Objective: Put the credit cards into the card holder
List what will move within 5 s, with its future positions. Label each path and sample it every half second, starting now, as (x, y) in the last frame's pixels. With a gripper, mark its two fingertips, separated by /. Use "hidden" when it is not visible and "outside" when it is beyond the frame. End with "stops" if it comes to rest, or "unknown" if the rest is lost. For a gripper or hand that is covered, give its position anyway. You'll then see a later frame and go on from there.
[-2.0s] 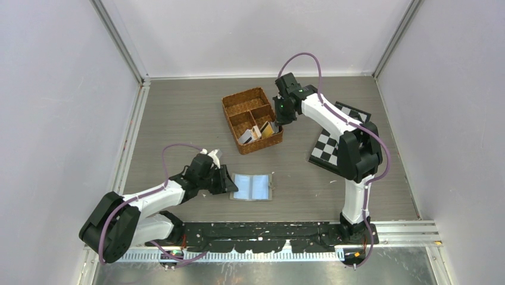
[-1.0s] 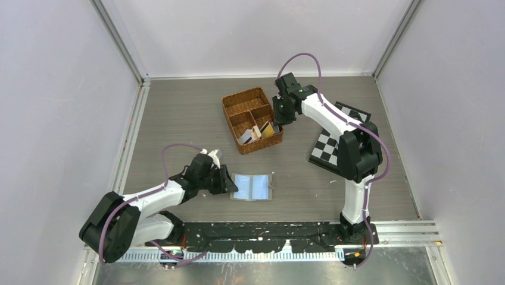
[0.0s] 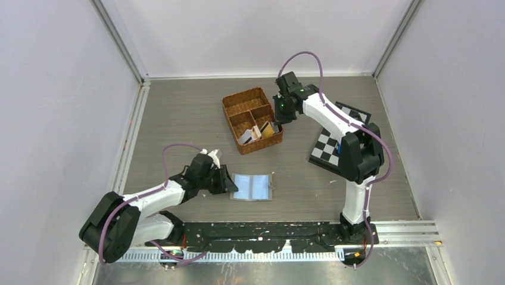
black credit card: (278, 126) (278, 124) (282, 113) (275, 129) (260, 174) (258, 183) (257, 177) (259, 171) (259, 179) (256, 182) (256, 184)
robot's left gripper: (232, 189)/(237, 189) (232, 190)/(237, 189) (221, 187)/(235, 186) (223, 168)/(238, 171) (245, 176)/(254, 185) (256, 191)/(256, 192) (254, 184)/(254, 184) (244, 177)/(252, 181) (226, 185)/(243, 187) (231, 186)/(241, 187) (232, 188)/(236, 188)
robot's right gripper: (275, 124)/(277, 124) (278, 121)/(278, 121) (287, 109)/(287, 109) (284, 119)/(284, 119) (264, 177)/(264, 177) (261, 180)/(268, 174) (258, 178)/(265, 176) (261, 169)/(261, 169) (261, 179)/(261, 179) (257, 180)/(257, 180) (258, 182)/(258, 182)

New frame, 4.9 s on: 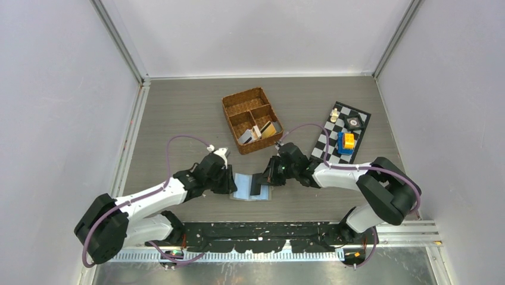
black credit card: (256, 184) (253, 185) (253, 186) (252, 187) (249, 187) stops
robot's right gripper: (258, 182)/(258, 182) (254, 183)/(254, 183) (255, 184)/(255, 184) (254, 186)/(254, 186) (251, 186)/(251, 186) (247, 185)/(248, 186) (251, 183)/(259, 186) (249, 188)/(256, 189) (246, 186)/(253, 186) (248, 175)/(259, 176) (248, 185)/(257, 186)

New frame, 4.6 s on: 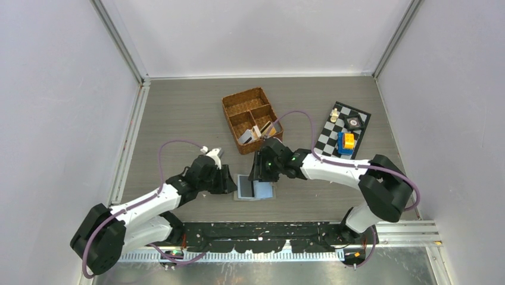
robot's left gripper: (229, 187)/(236, 187) (230, 189)/(234, 189) (232, 190)/(234, 190) (222, 189)/(235, 188) (212, 167)/(231, 165) (204, 154)/(224, 156) stops
robot's right gripper: (250, 179)/(259, 179) (247, 185)/(256, 186) (242, 187)/(250, 187) (251, 177)/(266, 176) (268, 137)/(285, 137) (255, 133)/(271, 129) (256, 135)/(269, 132) (258, 134)/(270, 131) (260, 133)/(270, 130) (261, 131)/(269, 129) (261, 130)/(265, 129)

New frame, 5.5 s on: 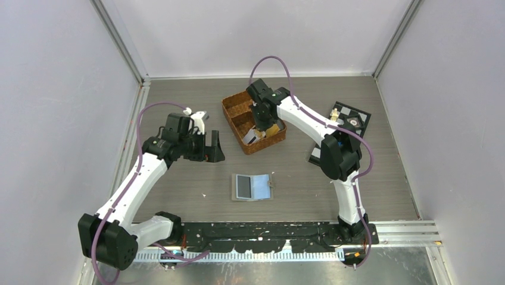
orange credit card with black stripe: (260, 131) (263, 133) (265, 153) (256, 180) (250, 199) (251, 198) (251, 191) (252, 187) (250, 187) (248, 187) (246, 187)
robot's left gripper: (204, 156)/(224, 157) (208, 159)/(226, 161) (231, 167)/(243, 175) (248, 185)/(251, 193) (251, 193)/(251, 194) (252, 192)/(252, 192) (253, 182)/(254, 182) (251, 182)/(251, 182) (248, 183)/(248, 183) (247, 184)/(248, 183) (241, 183)/(242, 183)
robot's right gripper: (261, 130)/(261, 130) (267, 122)/(267, 122) (269, 166)/(269, 166) (258, 192)/(258, 192) (259, 193)/(259, 193) (263, 181)/(271, 176) (278, 178)/(287, 180) (266, 184)/(273, 187) (264, 188)/(270, 190) stops

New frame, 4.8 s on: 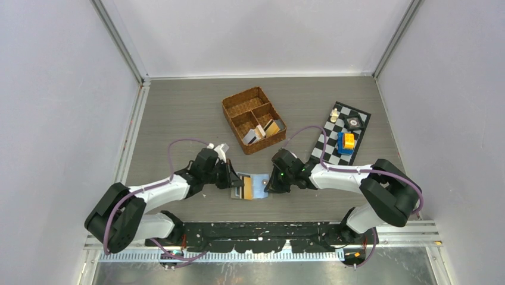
orange credit card with black stripe: (246, 187) (247, 187) (250, 186) (249, 185) (250, 184) (250, 184) (251, 185) (254, 185) (255, 185) (255, 185) (260, 185)
robot's left gripper: (242, 183)/(243, 183) (244, 182)/(244, 182) (248, 182)/(248, 182) (246, 180)/(246, 180) (246, 180)/(247, 179) (246, 181)/(247, 181) (248, 182)/(248, 182) (251, 181)/(251, 181) (242, 182)/(248, 181) (244, 184)/(250, 184) (252, 185)/(256, 185)

